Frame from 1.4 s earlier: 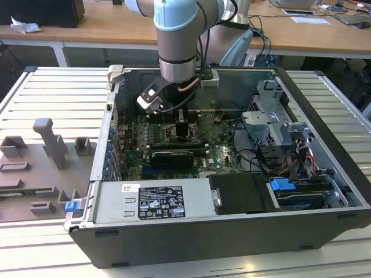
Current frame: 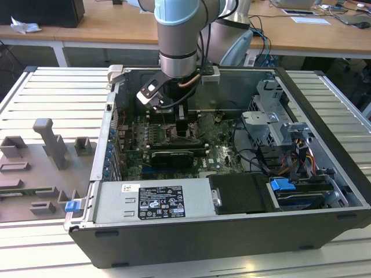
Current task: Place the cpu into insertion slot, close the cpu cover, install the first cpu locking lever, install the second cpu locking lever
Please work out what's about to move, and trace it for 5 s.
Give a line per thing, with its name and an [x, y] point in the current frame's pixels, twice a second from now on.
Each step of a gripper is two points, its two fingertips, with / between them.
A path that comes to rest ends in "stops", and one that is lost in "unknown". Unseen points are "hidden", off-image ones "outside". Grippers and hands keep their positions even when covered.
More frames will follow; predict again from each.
gripper: [182, 137]/[181, 126] [182, 135]/[181, 128] [182, 131]/[182, 131] [182, 131]/[182, 131] [182, 130]/[182, 130] [182, 129]/[182, 129] [182, 127]/[182, 127] [184, 126]/[184, 126] [184, 122]/[184, 122] [185, 115]/[185, 115] [192, 115]/[192, 114]

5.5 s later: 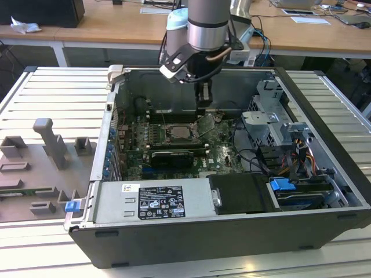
gripper: [199, 115]/[199, 115] [207, 116]/[207, 116] [211, 117]/[211, 117] [214, 117]/[214, 117] [216, 118]/[216, 118] [219, 118]/[219, 118] [221, 120]/[221, 119] [218, 121]/[218, 120] [216, 121]/[216, 120] [213, 121]/[213, 121] [210, 121]/[210, 121]

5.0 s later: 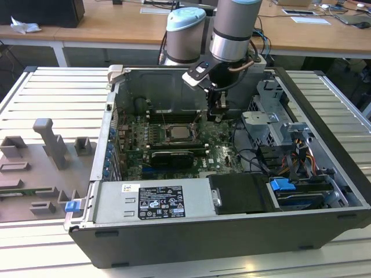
metal CPU socket cover: [199, 123] [198, 123] [197, 123] [196, 123] [195, 123] [186, 129] [181, 133] stops
gripper: [210, 121]/[210, 121] [209, 121]/[209, 121] [209, 121]/[209, 121] [207, 121]/[207, 121] [204, 121]/[204, 121] [200, 122]/[200, 121] [195, 122]/[195, 122] [191, 124]/[191, 124] [188, 126]/[188, 126] [187, 128]/[187, 128] [185, 128]/[185, 128]

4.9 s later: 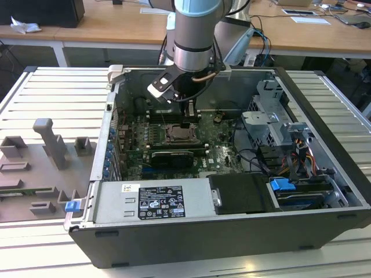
gripper: [185, 128]/[185, 128] [184, 128]/[184, 128] [183, 128]/[183, 128] [183, 128]/[183, 128] [182, 127]/[182, 127] [182, 125]/[182, 125] [182, 117]/[182, 117] [183, 113]/[183, 113] stops

